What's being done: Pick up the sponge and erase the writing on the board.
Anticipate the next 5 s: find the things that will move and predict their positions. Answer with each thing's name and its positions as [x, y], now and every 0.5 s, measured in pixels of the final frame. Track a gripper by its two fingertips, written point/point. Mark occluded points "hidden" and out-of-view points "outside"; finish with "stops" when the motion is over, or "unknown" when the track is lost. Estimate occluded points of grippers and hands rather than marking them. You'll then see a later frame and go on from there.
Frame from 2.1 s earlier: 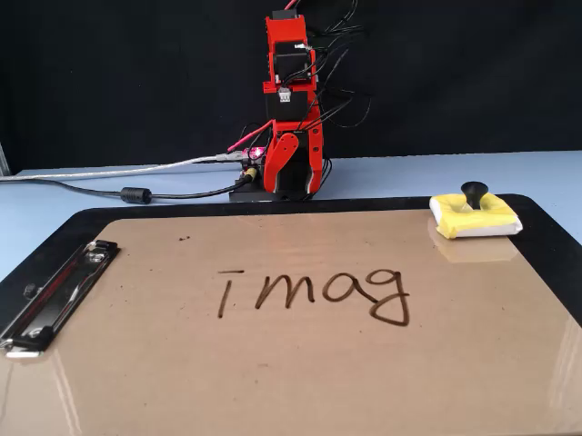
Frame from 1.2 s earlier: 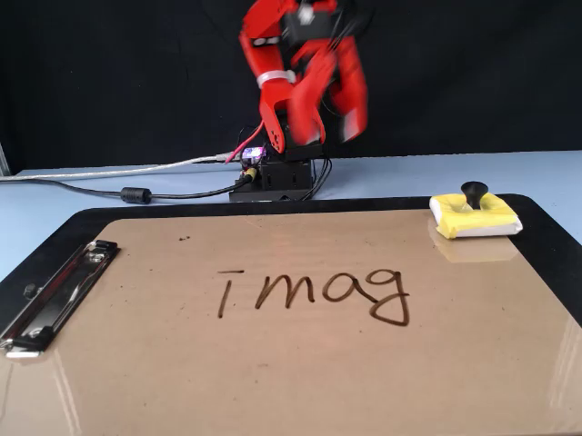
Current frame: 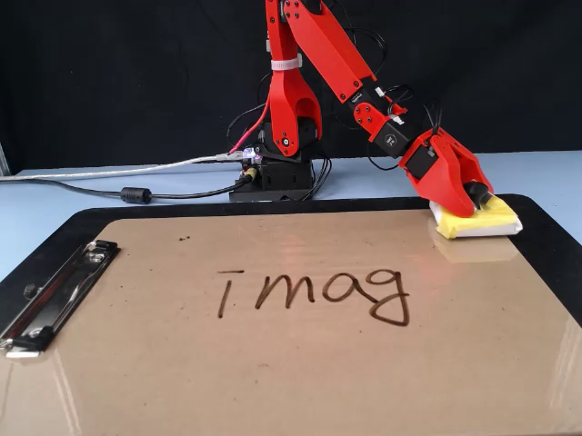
yellow and white sponge with black knob: [475, 214] [475, 214] [393, 199] [244, 185] [225, 244] [227, 247] [216, 272] [215, 284] [251, 255] [268, 263] [280, 284]
red robot gripper: [471, 214]/[491, 194] [483, 215]/[497, 198] [391, 198]/[410, 189] [225, 181]/[255, 188] [205, 246]/[233, 252] [205, 254]/[229, 259] [188, 277]/[211, 281] [185, 287]/[206, 291] [229, 257]/[250, 259] [247, 266]/[269, 268] [260, 289]/[284, 289]

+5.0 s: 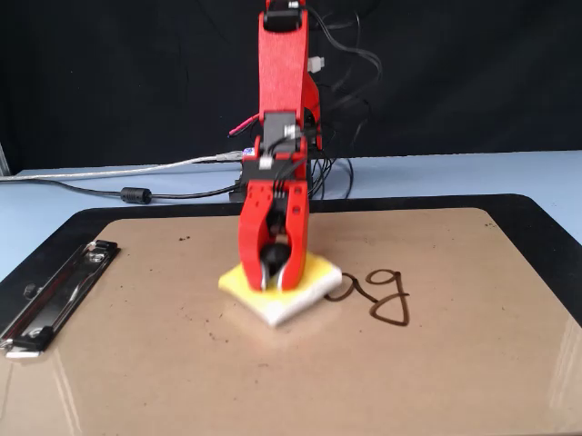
yellow and white sponge with black knob: [280, 284] [273, 246] [276, 251] [295, 275] [305, 251] [297, 248] [303, 270] [323, 283] [330, 277] [338, 270] [335, 260]
red robot gripper: [260, 289]/[284, 289] [254, 252]/[276, 253] [257, 256]/[279, 257] [280, 280]/[304, 280] [293, 256]/[315, 256] [283, 254]/[304, 254] [289, 276]/[312, 275] [314, 290]/[339, 289] [321, 283]/[346, 281] [328, 276]/[354, 273] [326, 266]/[350, 263]

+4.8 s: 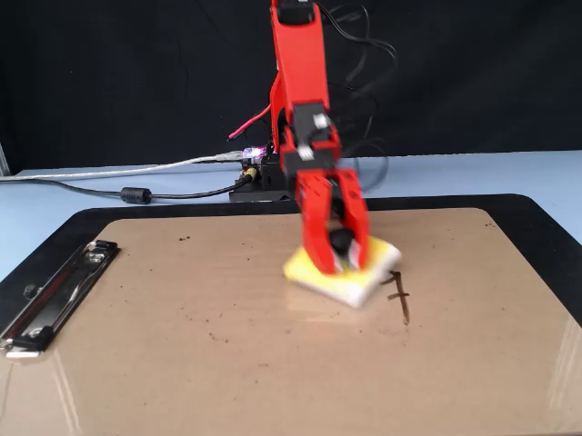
yellow and white sponge with black knob: [342, 266] [324, 252] [320, 245] [372, 265] [390, 263] [378, 255] [392, 284] [383, 282] [391, 296] [434, 200] [453, 194]
red robot gripper: [333, 272]/[358, 268] [315, 258]/[338, 256] [313, 251]/[334, 250] [374, 272]/[397, 267] [397, 270]/[420, 263] [382, 262]/[405, 255] [397, 293]/[420, 287] [384, 291]/[408, 286] [393, 307]/[418, 301] [449, 207]/[470, 195] [450, 177]/[473, 163]

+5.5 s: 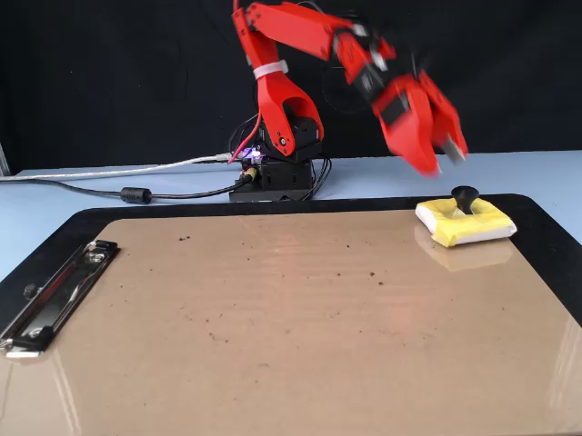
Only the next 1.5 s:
red robot gripper: [436, 174]/[463, 159] [314, 189]/[350, 184] [266, 195]/[305, 194] [266, 195]/[305, 196]

